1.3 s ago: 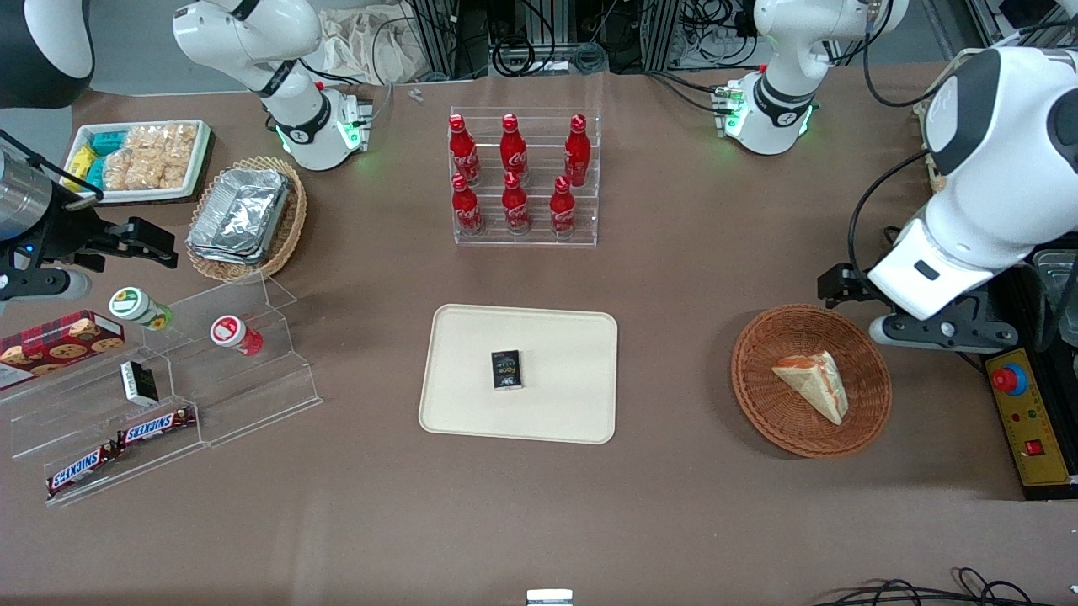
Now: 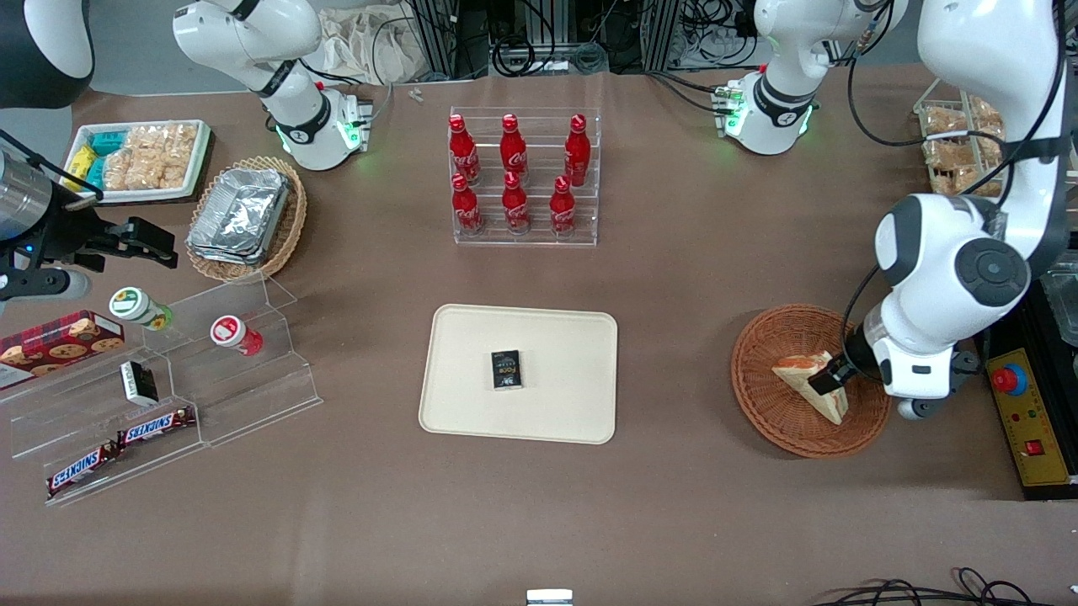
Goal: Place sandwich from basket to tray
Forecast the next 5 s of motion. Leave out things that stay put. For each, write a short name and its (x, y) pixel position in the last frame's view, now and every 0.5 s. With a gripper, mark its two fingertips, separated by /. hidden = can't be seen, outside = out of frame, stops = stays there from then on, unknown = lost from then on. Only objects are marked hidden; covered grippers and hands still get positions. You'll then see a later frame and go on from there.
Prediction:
triangular wrapped sandwich: (814, 384) (814, 384) (814, 384) (814, 384) (812, 385) (808, 390) (783, 388) (714, 387) (629, 389) (579, 385) (579, 385)
gripper: (824, 393)/(858, 359) (816, 407)/(841, 370) (811, 405)/(836, 368) (819, 411)/(844, 373) (812, 404)/(838, 368) (812, 398)/(822, 383) (806, 398)/(813, 390) (679, 374)/(690, 371) (589, 390)/(599, 389) (571, 382)/(588, 382) (602, 381)/(653, 376)

